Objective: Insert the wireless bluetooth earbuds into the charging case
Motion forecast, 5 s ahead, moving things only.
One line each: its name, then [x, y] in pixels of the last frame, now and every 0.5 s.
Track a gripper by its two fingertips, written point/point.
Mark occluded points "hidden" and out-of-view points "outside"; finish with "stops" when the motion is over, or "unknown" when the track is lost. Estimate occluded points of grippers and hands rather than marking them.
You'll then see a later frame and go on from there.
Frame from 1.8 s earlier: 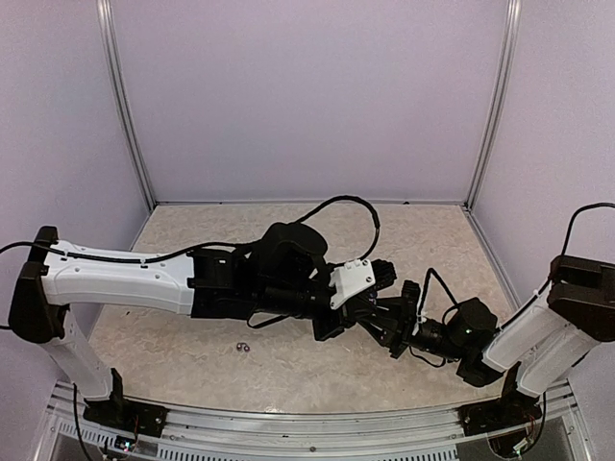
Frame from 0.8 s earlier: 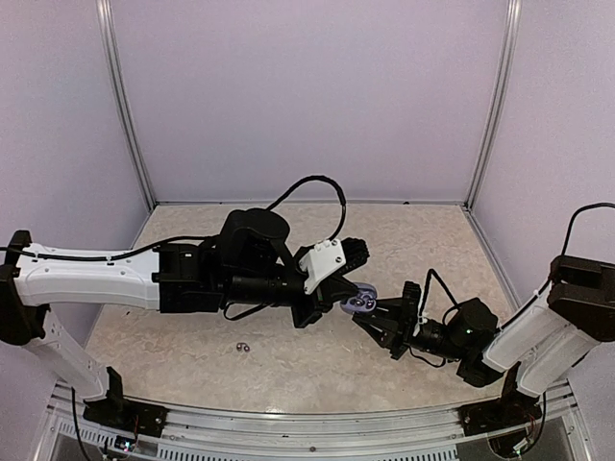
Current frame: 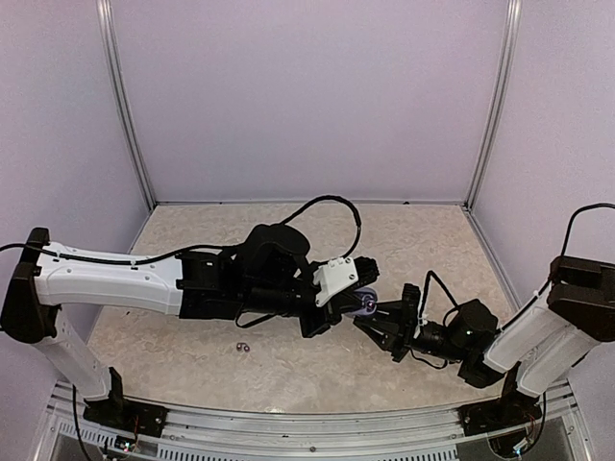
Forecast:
shiny purple earbud: [367, 304] [367, 304] [367, 305] hidden hidden [366, 308] [366, 311] [366, 315] stops
robot's left gripper: [359, 306]/[359, 306] [352, 306]/[352, 308] [362, 299]/[362, 301] [370, 309]/[371, 310] [373, 314]/[373, 317] [359, 295]/[361, 310] [350, 293]/[352, 302] [353, 308]/[354, 316] [353, 312]/[355, 319] [347, 308]/[349, 319] [352, 319]/[353, 326]

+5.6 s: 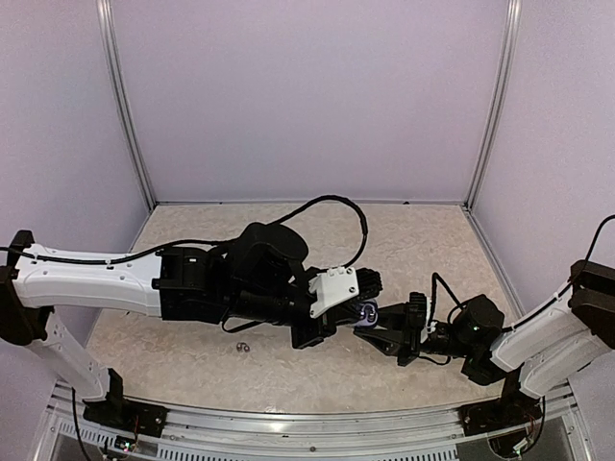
purple charging case: [361, 312] [361, 306] [361, 299] [370, 295] [385, 291] [397, 288] stops
shiny purple earbud: [367, 315] [356, 346] [345, 376] hidden hidden hidden hidden hidden hidden hidden hidden
robot's left gripper: [356, 316]/[357, 319] [355, 317]/[355, 320] [353, 314]/[353, 317] [312, 336]/[317, 348] [335, 376]/[340, 384] [341, 387]/[347, 396] [327, 383]/[333, 394] [306, 363]/[312, 372] [305, 346]/[311, 355] [318, 347]/[324, 357] [311, 358]/[315, 365]
robot's right gripper: [356, 330]/[357, 317] [356, 330]/[358, 316] [355, 329]/[357, 316] [372, 302]/[377, 292] [388, 302]/[394, 293] [392, 304]/[398, 295] [392, 305]/[398, 296] [391, 307]/[397, 297] [391, 307]/[397, 298] [405, 297]/[411, 289] [405, 299]/[412, 291]

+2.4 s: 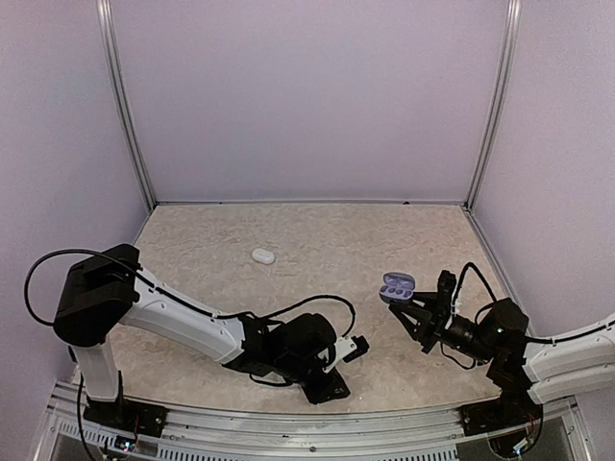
robot's left gripper: [341, 386]/[347, 395] [333, 384]/[339, 395] [313, 369]/[318, 378] [299, 351]/[305, 361] [318, 346]/[324, 355] [312, 356]/[316, 364] [312, 362]/[315, 368] [312, 363]/[314, 367] [312, 363]/[314, 366] [309, 358]/[310, 361] [309, 332]/[311, 334]
robot's right gripper: [392, 304]/[398, 295] [392, 305]/[398, 296] [391, 306]/[397, 297] [391, 308]/[396, 298] [402, 298]/[409, 290] [405, 299]/[412, 291] [405, 299]/[412, 291] [405, 299]/[412, 291] [404, 299]/[411, 292] [403, 301]/[410, 294] [397, 304]/[404, 296]

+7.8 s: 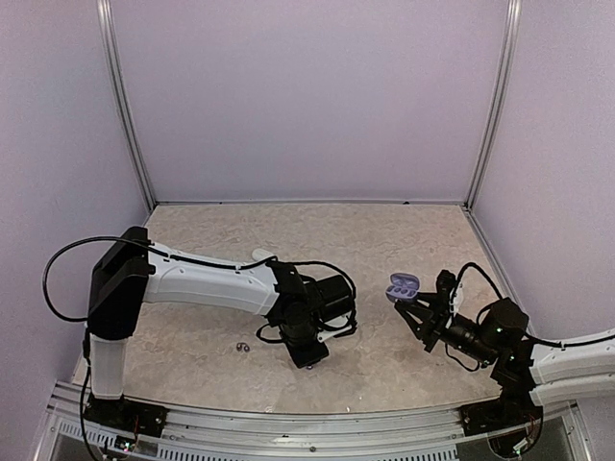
purple charging case: [403, 287] [403, 287] [397, 287] [386, 284] [376, 267] stops
shiny purple earbud: [309, 365] [310, 363] [325, 320] [348, 263] [362, 261] [363, 261] [364, 261] [365, 261] [366, 261] [367, 261] hidden
robot's left gripper: [307, 356]/[311, 362] [308, 357]/[310, 361] [314, 312]/[316, 315] [342, 261]/[346, 264] [354, 264]/[358, 266] [357, 266]/[361, 267] [358, 263]/[362, 265] [360, 261]/[364, 263] [360, 261]/[364, 263] [357, 261]/[362, 263] [354, 262]/[364, 266]
robot's right gripper: [398, 303]/[404, 295] [398, 303]/[405, 295] [393, 306]/[399, 296] [382, 298]/[388, 288] [368, 283]/[374, 273] [364, 285]/[371, 275] [365, 283]/[372, 273] stops

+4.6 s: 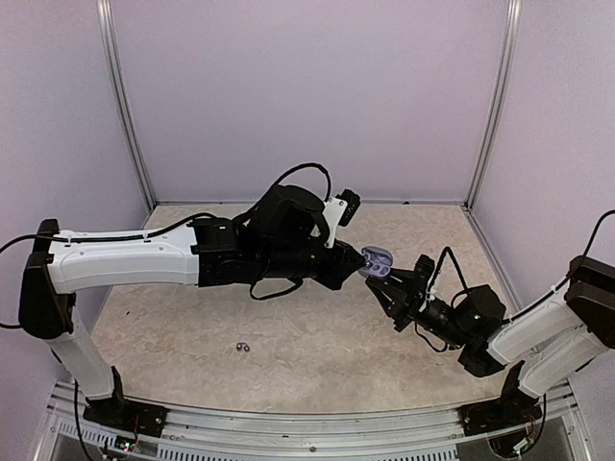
purple charging case: [376, 262] [375, 264] [374, 266] [374, 267] [373, 269] [372, 271] [371, 273] [371, 275] [370, 280] stops
robot's left gripper: [357, 261]/[362, 263] [354, 262]/[364, 267] [354, 267]/[364, 271] [349, 276]/[355, 279] [347, 276]/[351, 278] [348, 273]/[352, 275] [354, 270]/[358, 272] [354, 271]/[359, 274] [350, 273]/[360, 280] [344, 278]/[358, 288] [348, 298]/[363, 313]
robot's right gripper: [368, 280]/[375, 270] [368, 280]/[375, 271] [368, 282]/[375, 273] [362, 291]/[368, 282] [361, 294]/[367, 284] [361, 293]/[367, 283] [363, 288]/[371, 279] [363, 290]/[370, 280] [363, 294]/[370, 284] [364, 300]/[370, 290] [364, 300]/[370, 290]

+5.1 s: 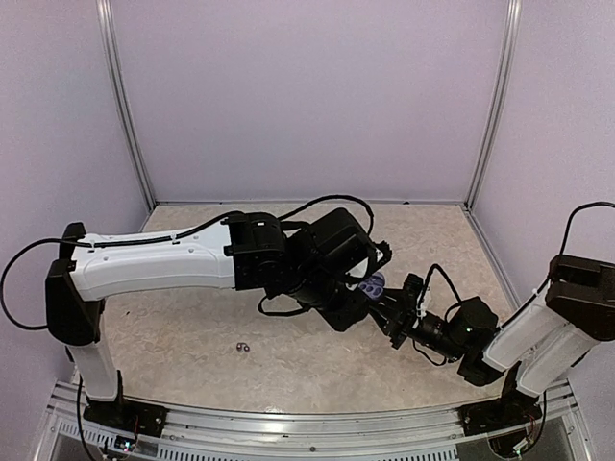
purple charging case: [370, 284] [396, 267] [411, 260] [410, 268] [411, 271] [404, 277] [396, 283] [389, 289] [381, 295] [374, 301] [366, 307]
shiny purple earbud: hidden hidden [336, 377] [336, 376] [337, 376] [339, 368] [342, 358] [344, 349] [346, 340] [348, 331] [350, 322]
robot's left gripper: [349, 301]/[364, 315] [310, 312]/[322, 324] [328, 358]/[333, 368] [330, 371]/[334, 379] [332, 371]/[334, 374] [328, 351]/[330, 354] [343, 311]/[346, 314] [344, 306]/[347, 309] stops
robot's right gripper: [364, 300]/[370, 290] [381, 283]/[388, 274] [405, 276]/[412, 268] [404, 283]/[411, 275] [405, 286]/[412, 278] [391, 305]/[397, 295] [376, 322]/[381, 309] [367, 318]/[372, 305] [362, 317]/[368, 305] stops

